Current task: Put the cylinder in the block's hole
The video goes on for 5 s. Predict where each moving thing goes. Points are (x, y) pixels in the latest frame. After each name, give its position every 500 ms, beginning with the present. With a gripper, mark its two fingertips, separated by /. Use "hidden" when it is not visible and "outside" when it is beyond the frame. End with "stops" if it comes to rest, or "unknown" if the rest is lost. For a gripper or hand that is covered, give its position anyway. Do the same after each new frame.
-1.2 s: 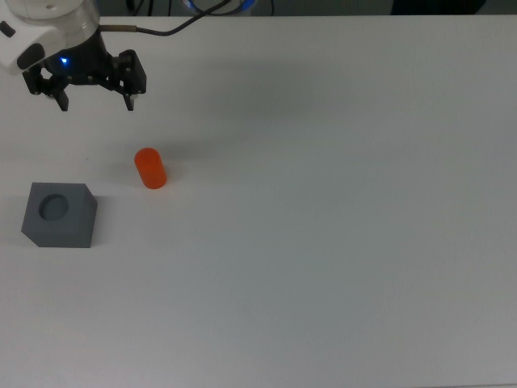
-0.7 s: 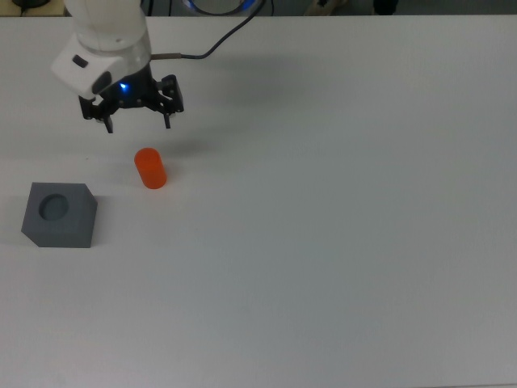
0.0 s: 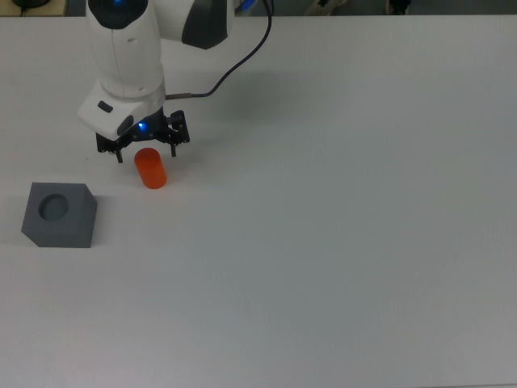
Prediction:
orange cylinder: (150, 168) (149, 168) (113, 173) (59, 182) (44, 191) (45, 198) stops
gripper: (122, 160)/(171, 154) (134, 167)/(162, 164) (112, 174)/(141, 172) (33, 169)/(64, 172) (26, 183)/(55, 187) (12, 179)/(58, 185) (54, 133)/(113, 132) (94, 122)/(154, 121) (93, 122)/(153, 121) (95, 118)/(155, 116) (96, 117)/(155, 116)

